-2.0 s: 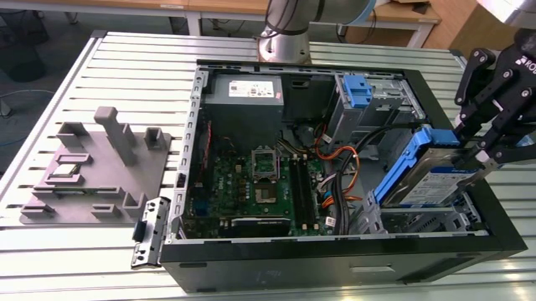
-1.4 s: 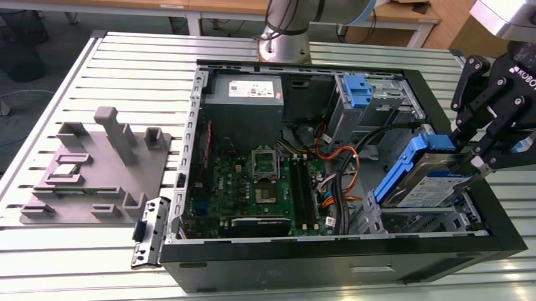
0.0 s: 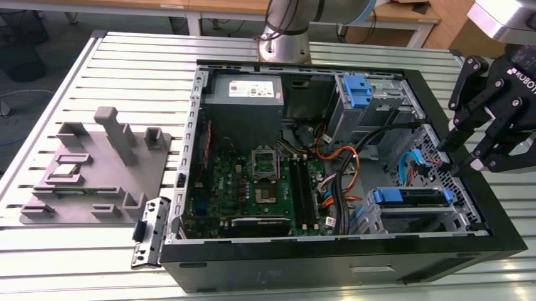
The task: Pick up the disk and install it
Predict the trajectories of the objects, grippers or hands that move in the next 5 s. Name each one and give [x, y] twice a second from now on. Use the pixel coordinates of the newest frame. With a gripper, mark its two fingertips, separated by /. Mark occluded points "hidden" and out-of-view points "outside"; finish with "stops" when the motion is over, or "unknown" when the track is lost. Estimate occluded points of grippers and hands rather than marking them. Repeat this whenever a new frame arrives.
gripper: [449, 148]/[463, 172] [440, 152]/[453, 176] [433, 158]/[446, 182] [429, 163]/[441, 187] [426, 168]/[438, 191] stops

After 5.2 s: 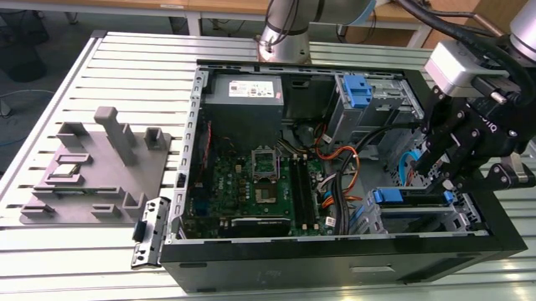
gripper: [426, 167]/[439, 190] [427, 167]/[440, 189] [427, 166]/[440, 189] [426, 166]/[440, 188] [425, 163]/[438, 185] [423, 159]/[436, 180] [427, 155]/[440, 177] [429, 158]/[442, 179] [431, 160]/[443, 181] stops

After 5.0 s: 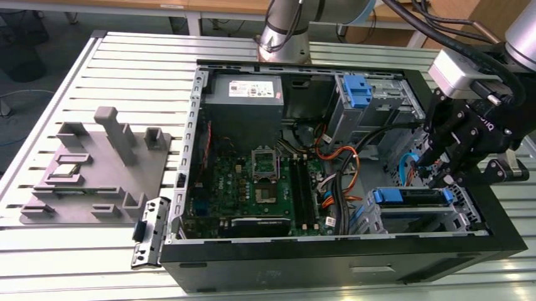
gripper: [430, 163]/[442, 184] [430, 163]/[442, 184] [432, 167]/[440, 181] [435, 173]/[436, 175] [436, 174]/[436, 174] [435, 173]/[437, 176] [432, 168]/[440, 181] [430, 165]/[437, 178] [430, 165]/[437, 178] [430, 167]/[436, 177] [432, 170]/[434, 174]

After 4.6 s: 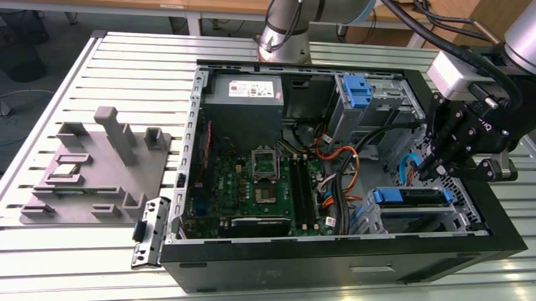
gripper: [432, 169]/[435, 175] [432, 170]/[434, 174] [432, 170]/[434, 174] [432, 175]/[434, 179] [431, 178]/[433, 182] [428, 180]/[431, 184] [427, 181]/[430, 185] stops

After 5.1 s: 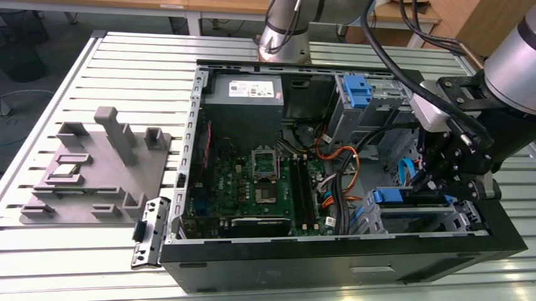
gripper: [425, 184]/[427, 188] [425, 184]/[427, 188] [425, 184]/[427, 188] [424, 186]/[426, 190] [424, 186]/[426, 190] [423, 186]/[426, 190] [423, 183]/[428, 192] [427, 178]/[432, 187] [431, 173]/[437, 182] stops

